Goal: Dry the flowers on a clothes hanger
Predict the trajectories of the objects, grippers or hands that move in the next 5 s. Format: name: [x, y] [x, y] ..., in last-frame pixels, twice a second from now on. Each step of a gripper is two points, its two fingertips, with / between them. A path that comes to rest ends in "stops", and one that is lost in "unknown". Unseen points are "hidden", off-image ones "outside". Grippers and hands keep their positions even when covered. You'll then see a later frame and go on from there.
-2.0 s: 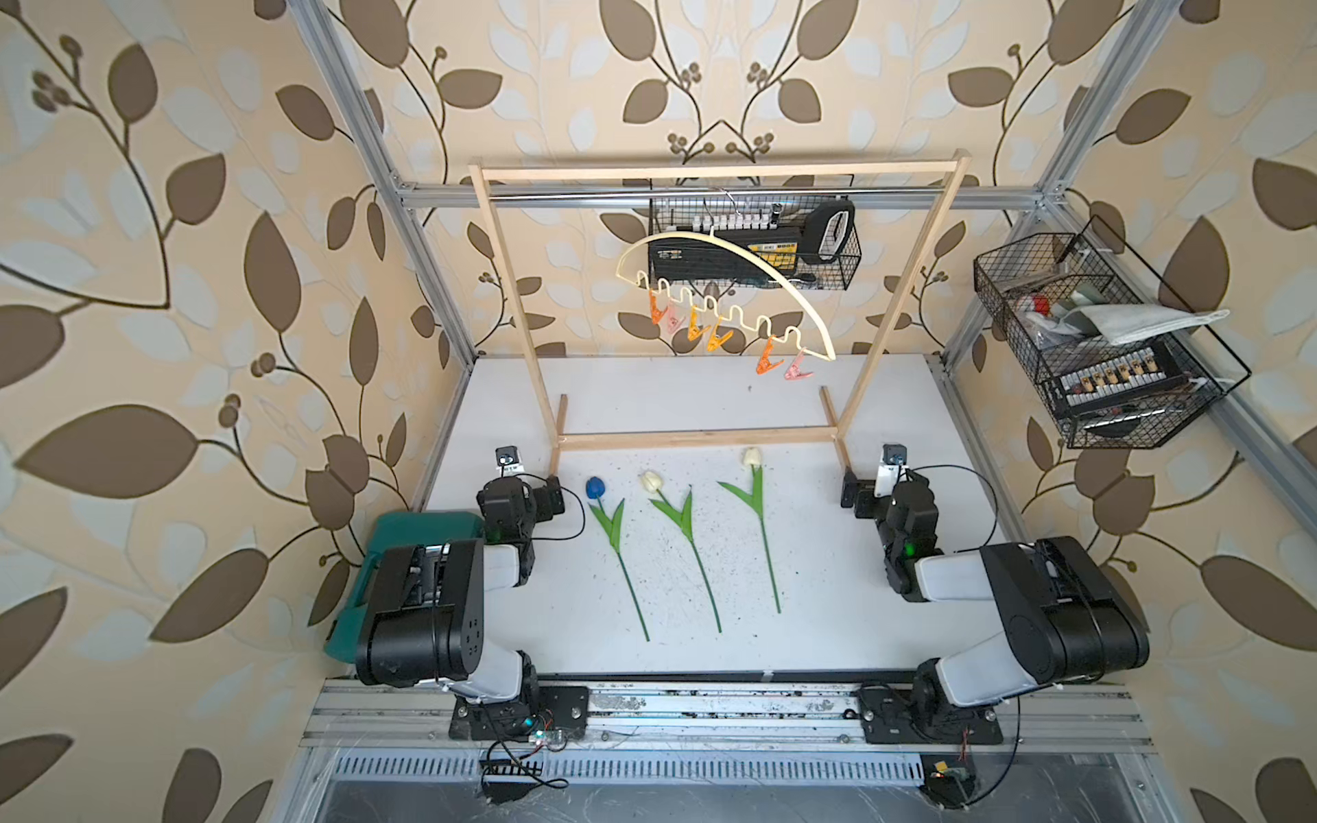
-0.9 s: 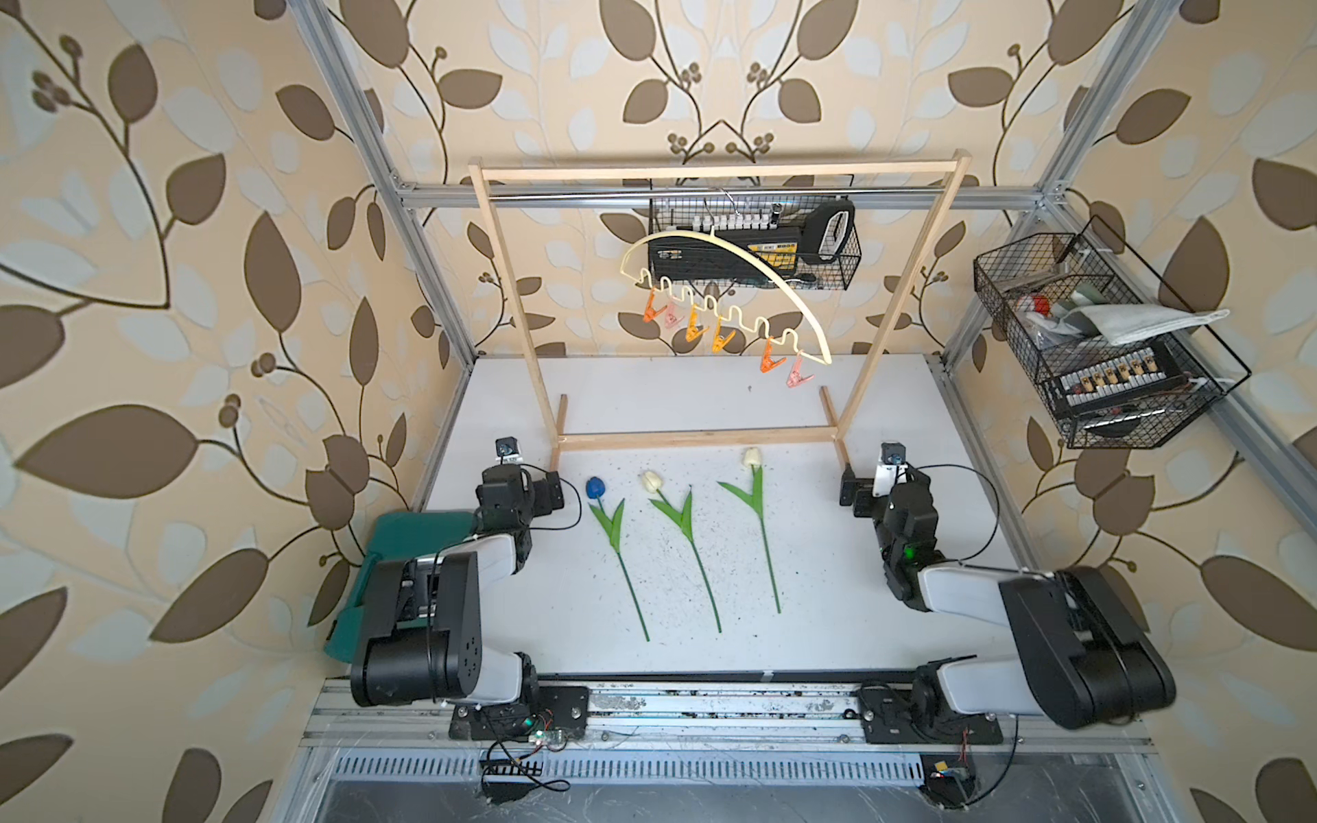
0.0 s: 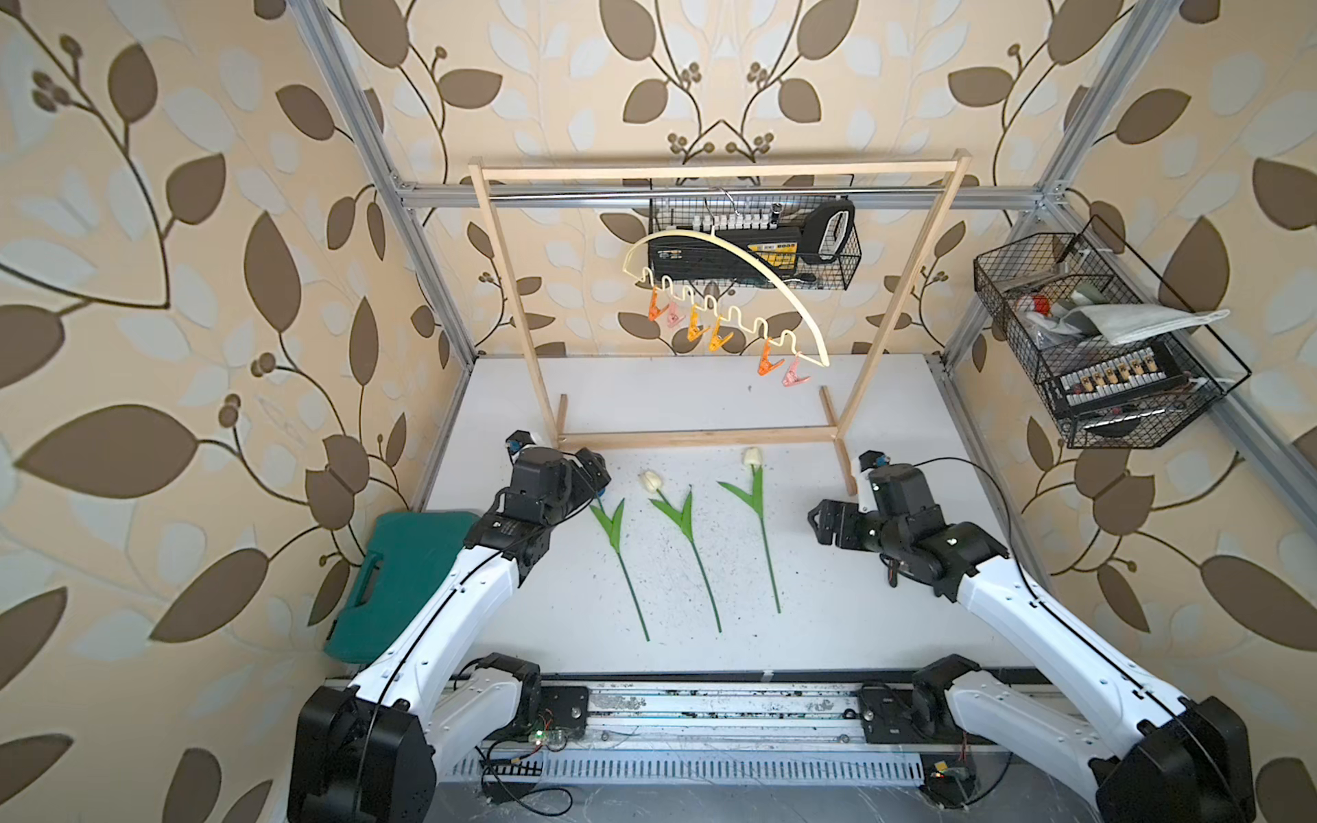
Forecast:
white tulip: [759, 516] [759, 516] [759, 516] [759, 516] [759, 516] [763, 511] [791, 510] [812, 508] stops
robot's left gripper: [561, 490]/[601, 459] [604, 498]/[655, 487] [593, 499]/[641, 484] [609, 503]/[653, 488] [610, 502]/[654, 486] [609, 497]/[654, 483] [678, 518]/[716, 521] [740, 532]/[773, 544] [753, 539]/[782, 549] stops
robot's right gripper: [810, 517]/[855, 523] [773, 555]/[798, 552] [761, 539]/[780, 536] [759, 542]/[770, 541] [760, 540]/[768, 539] [765, 538]/[768, 538] [788, 534]/[790, 536] [800, 524]/[801, 526] [808, 519]/[808, 521] stops

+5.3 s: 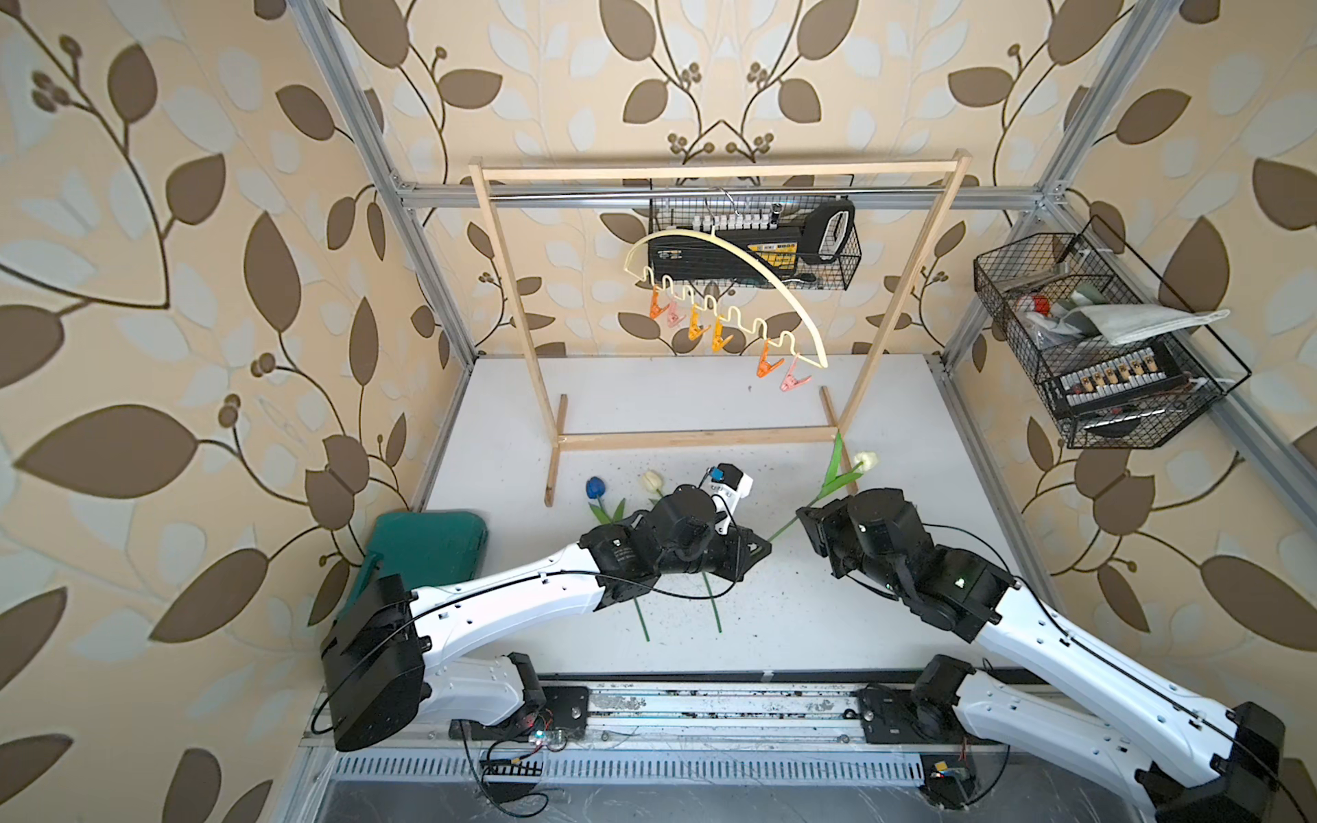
white tulip: [817, 498] [742, 482] [728, 523] [732, 567] [736, 572] [733, 580] [734, 581] [774, 552] [810, 528] stops
robot's left gripper: [765, 545]/[767, 545] [727, 528]/[729, 528] [679, 550]/[681, 549] [692, 574]/[694, 573] [694, 576]/[696, 575] [694, 575]/[696, 574] [673, 555]/[714, 517] [657, 425]/[700, 416] [728, 386]/[773, 401] [771, 366]/[814, 390] [784, 369]/[828, 398]
robot's right gripper: [800, 513]/[801, 515] [798, 510]/[818, 538] [772, 542]/[805, 525] [723, 580]/[737, 549] [709, 575]/[717, 552] [706, 575]/[712, 559] [710, 566]/[711, 563] [810, 473]/[812, 473] stops

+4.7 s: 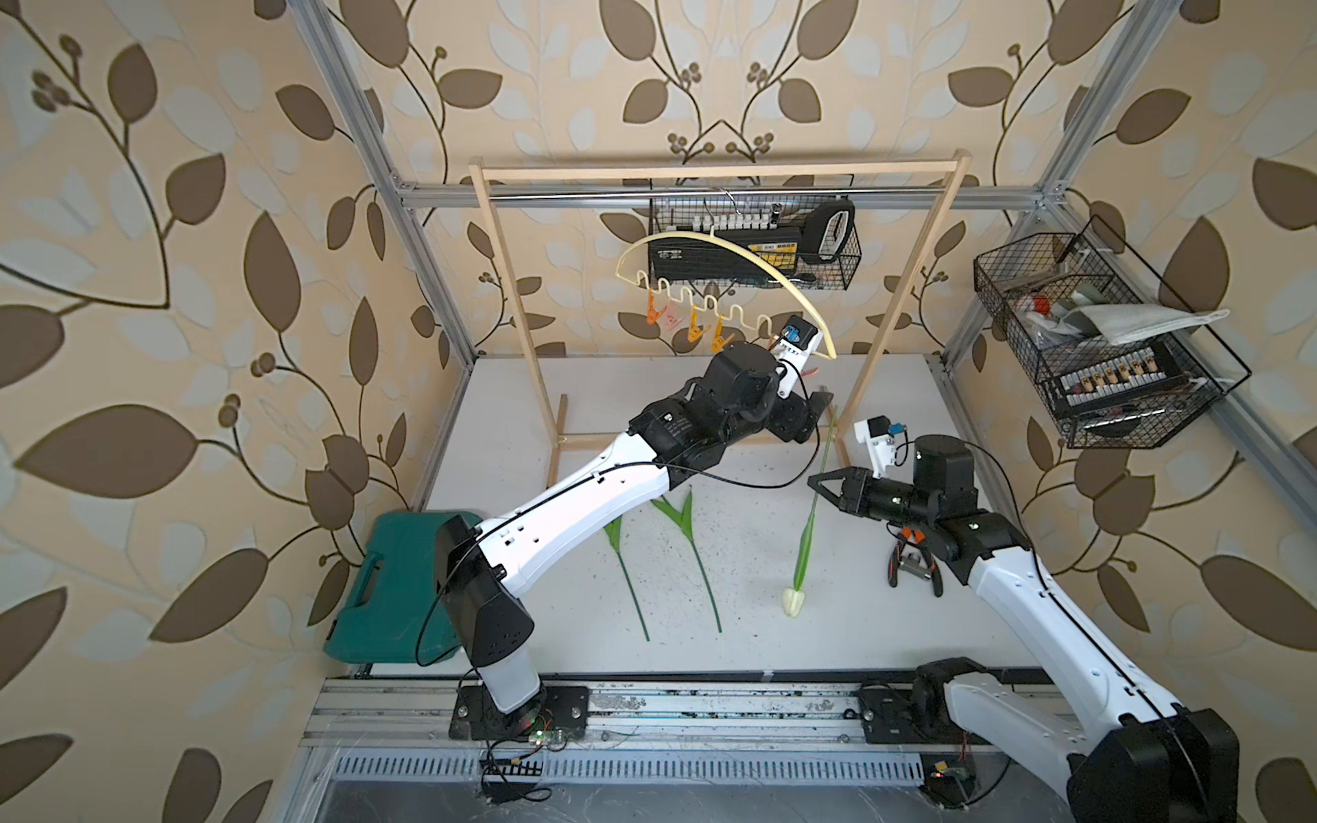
white tulip: [809, 525] [813, 525] [815, 525] [814, 525] [813, 525] [813, 525] [807, 523] [792, 518] [775, 498] [758, 480] [747, 473]
yellow clothes hanger with pegs: [726, 300] [726, 300] [726, 300] [726, 299] [726, 299] [724, 298] [723, 298] [724, 298] [704, 295] stops
robot's left gripper: [783, 367]/[827, 395] [784, 362]/[828, 392] [787, 353]/[830, 384] [783, 350]/[822, 376] [782, 344]/[817, 367] [786, 344]/[815, 362] [790, 352]/[809, 362] [790, 355]/[805, 363] [778, 344]/[792, 348] stops
robot's right gripper: [810, 481]/[811, 481] [814, 480]/[815, 480] [814, 481]/[816, 481] [815, 478]/[816, 479] [814, 479]/[815, 480] [813, 480]/[814, 480] [811, 472]/[812, 472] [792, 469]/[793, 469] [776, 446]/[777, 447] [760, 431]/[761, 431] [749, 425]/[750, 426]

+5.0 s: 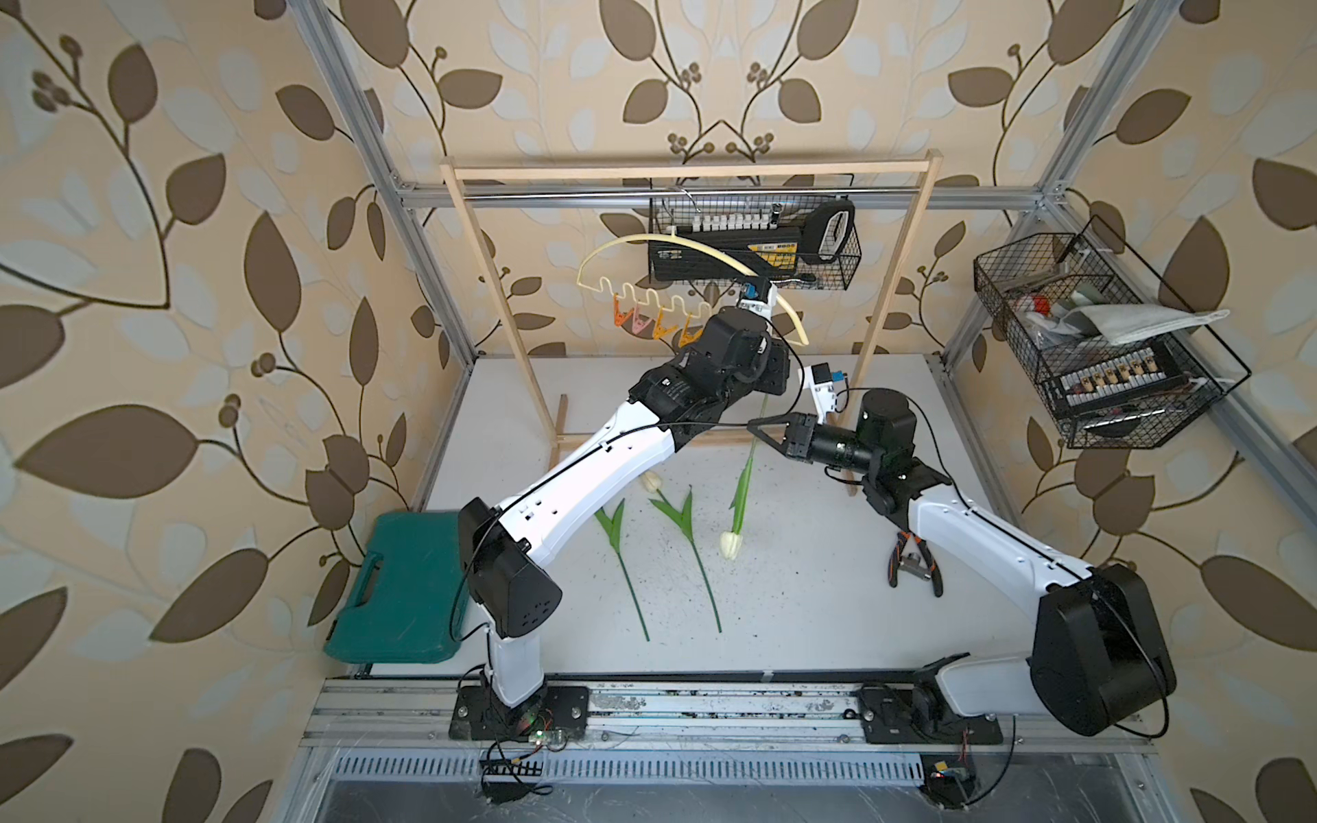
white tulip: [747, 473] [745, 470] [743, 467] [743, 467] [745, 465] [747, 455] [747, 416] [742, 415] [736, 424] [716, 441] [714, 444]
pink clothes peg: hidden hidden hidden hidden hidden hidden [763, 356] [758, 361] [750, 367] [738, 387] [727, 385]
robot's left gripper: [769, 344]/[783, 346] [769, 344]/[782, 346] [769, 344]/[783, 346] [767, 344]/[785, 347] [756, 344]/[797, 349] [745, 343]/[797, 350] [713, 347]/[771, 353] [604, 409]/[662, 401] [587, 440]/[638, 421] [586, 463]/[634, 440] [570, 485]/[612, 455]
robot's right gripper: [749, 425]/[750, 426] [750, 419]/[750, 420] [750, 414]/[751, 415] [750, 415]/[751, 415] [750, 414]/[751, 414] [753, 411]/[756, 412] [762, 415]/[781, 419] [762, 515]/[785, 509] [731, 569]/[750, 562] [701, 566]/[717, 559] [690, 568]/[703, 562]

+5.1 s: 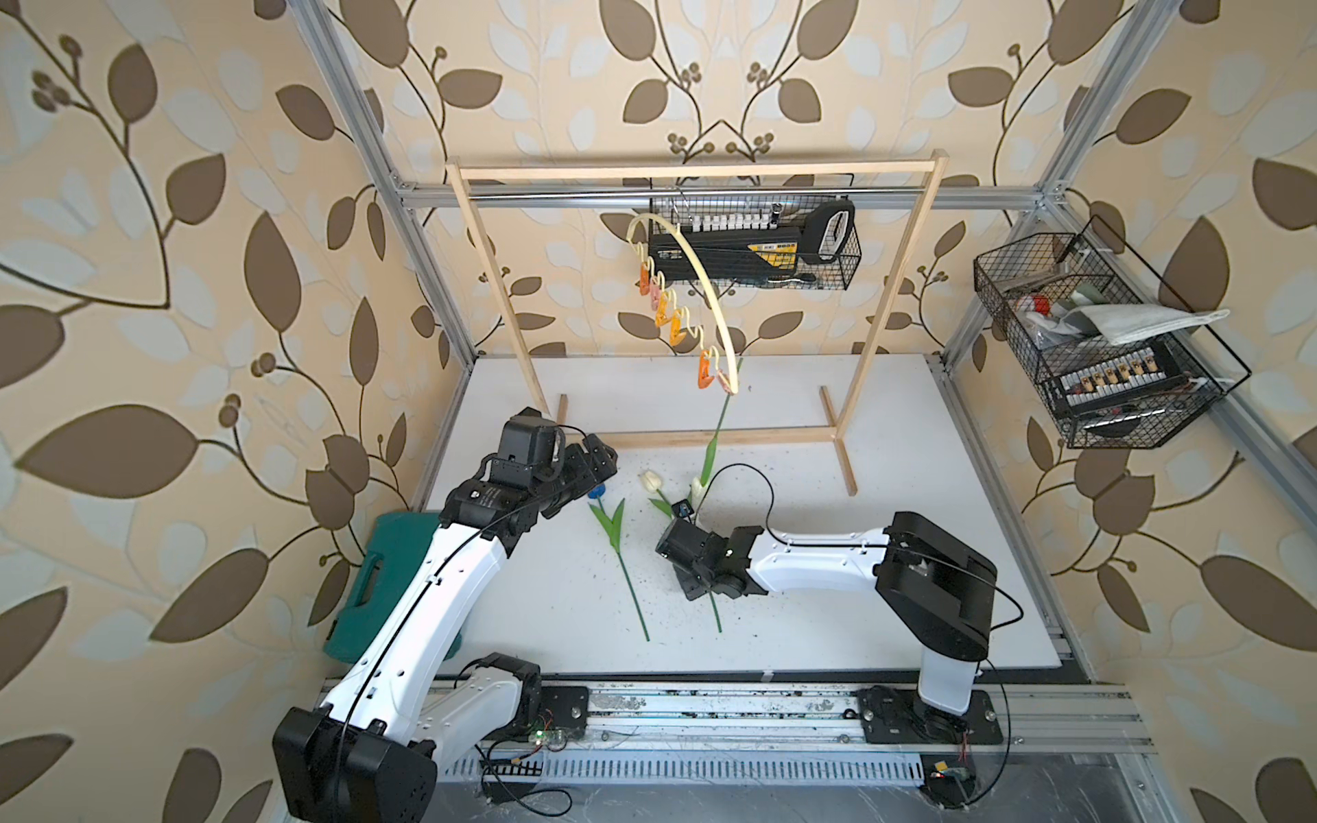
white tulip: [714, 444] [714, 442] [726, 438] [728, 435] [730, 431] stops
white tulip: [687, 537] [687, 537] [687, 537] [687, 537] [687, 537] [687, 537] [687, 537] [688, 537] [689, 535] [687, 516] [686, 489]
pink clothes peg: [724, 385] [737, 389] [737, 379] [742, 378] [749, 377] [754, 377] [757, 368] stops
robot's left gripper: [572, 484]/[614, 455] [579, 481]/[618, 455] [637, 536]/[669, 522] [667, 546]/[691, 537] [687, 539]/[708, 532] [688, 552]/[703, 547] [693, 552]/[706, 547] [693, 553]/[703, 550] [696, 552]/[697, 552] [700, 520]/[701, 520] [684, 493]/[685, 492]
robot's right gripper: [691, 569]/[703, 563] [695, 562]/[723, 550] [759, 528]/[784, 524] [778, 537]/[802, 535] [787, 538]/[810, 536] [797, 546]/[820, 545] [799, 547]/[821, 546] [799, 547]/[822, 546] [803, 550]/[826, 549] [803, 548]/[823, 543] [779, 579]/[793, 558]

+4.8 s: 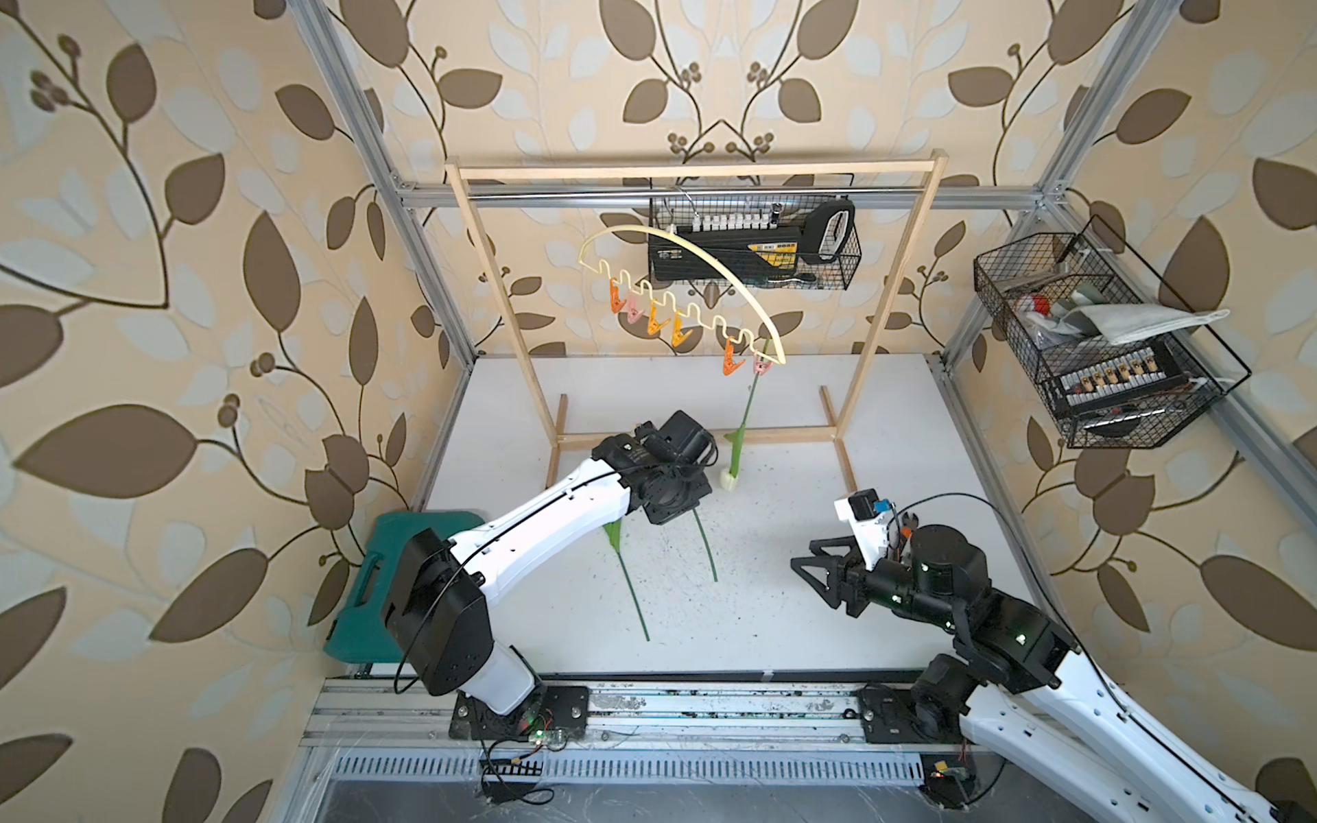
white tulip: [687, 490] [685, 487] [685, 489] [687, 496] [689, 495] [689, 494] [689, 494] [689, 494] [685, 519] [716, 492] [709, 519]
robot's left gripper: [689, 499]/[690, 498] [676, 488]/[677, 487] [689, 508]/[690, 507] [693, 504]/[694, 503] [694, 503]/[694, 502] [694, 503]/[695, 501] [695, 503]/[695, 502] [694, 503]/[695, 501] [687, 514]/[701, 486] [658, 417]/[695, 402] [681, 386]/[720, 394]
robot's right gripper: [792, 564]/[809, 549] [763, 591]/[775, 563] [702, 596]/[718, 554] [703, 546]/[718, 517] [691, 551]/[705, 522] [683, 539]/[694, 516] [682, 536]/[693, 513] [682, 529]/[691, 512] [685, 512]/[688, 507] [735, 459]/[737, 457] [733, 475]/[734, 474]

